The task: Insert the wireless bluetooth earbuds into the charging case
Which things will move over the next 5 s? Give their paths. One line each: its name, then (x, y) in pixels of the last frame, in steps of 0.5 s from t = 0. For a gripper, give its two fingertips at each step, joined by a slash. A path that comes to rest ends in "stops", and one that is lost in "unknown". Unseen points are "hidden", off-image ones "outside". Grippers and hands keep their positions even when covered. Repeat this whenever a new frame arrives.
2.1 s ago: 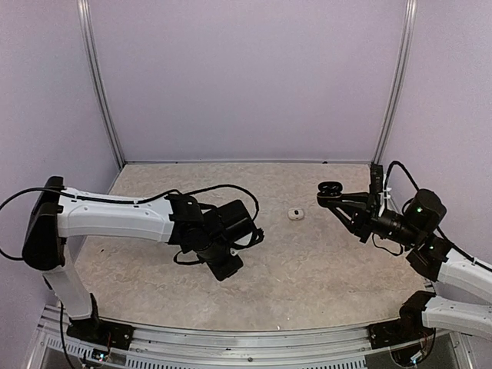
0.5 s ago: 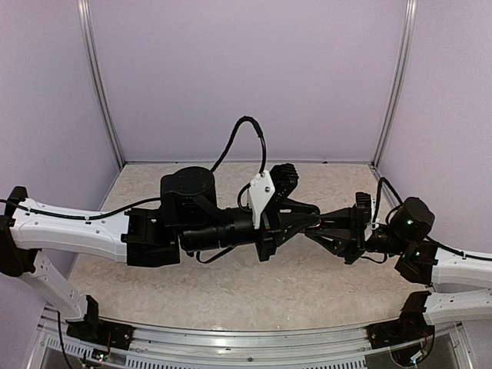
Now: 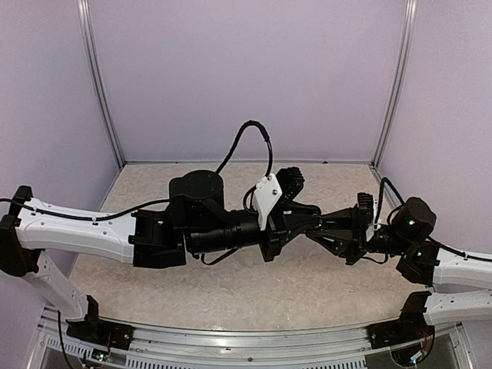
robot's left gripper: (315, 213)/(318, 219) (316, 211)/(319, 217) (317, 208)/(321, 215) (316, 207)/(321, 216) (315, 204)/(323, 219) (311, 199)/(322, 218) (290, 192)/(299, 214) (293, 206)/(298, 225) (298, 215)/(302, 234) stops

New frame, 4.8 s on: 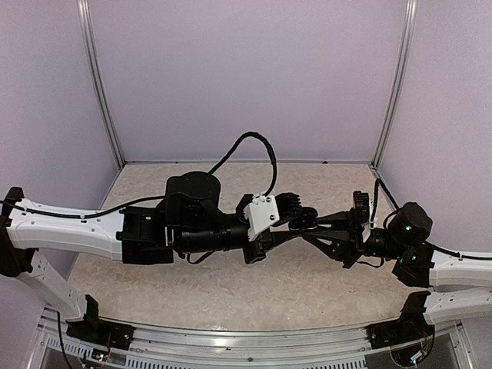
black earbud charging case: (304, 220) (302, 221) (302, 222) (301, 223) (300, 224) (299, 226) (297, 232) (297, 236) (298, 233) (298, 226) (298, 225)
robot's left gripper: (298, 218)/(302, 233) (300, 216)/(305, 234) (300, 215)/(304, 232) (301, 220)/(304, 234) (302, 220)/(304, 228) (303, 220)/(305, 227) (303, 228)/(304, 234) (303, 232)/(303, 240) (303, 227)/(304, 243) (288, 206)/(292, 226) (282, 188)/(294, 213)
robot's right gripper: (305, 235)/(305, 225) (303, 236)/(304, 226) (302, 237)/(303, 228) (302, 237)/(303, 228) (302, 237)/(302, 228) (300, 237)/(301, 228) (298, 245)/(298, 235) (300, 249)/(299, 239) (300, 247)/(299, 236) (301, 239)/(301, 229) (301, 239)/(301, 229)

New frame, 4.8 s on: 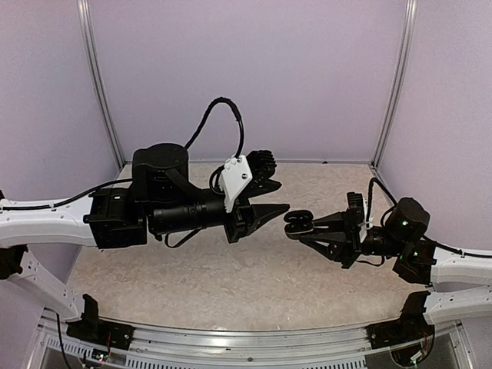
robot's left gripper: (279, 187)/(288, 208) (271, 204)/(280, 241) (291, 218)/(296, 256) (295, 230)/(297, 268) (254, 194)/(273, 237) (233, 177)/(259, 207) (224, 177)/(251, 206) (219, 180)/(247, 207) (218, 178)/(246, 204) (211, 177)/(239, 198) (188, 159)/(215, 161)
robot's right gripper: (301, 238)/(301, 228) (301, 239)/(301, 229) (298, 244)/(297, 234) (297, 242)/(296, 233) (300, 216)/(302, 211) (302, 220)/(306, 221) (299, 227)/(302, 229) (297, 228)/(300, 230) (297, 226)/(303, 230) (300, 223)/(310, 229) (312, 202)/(331, 209)

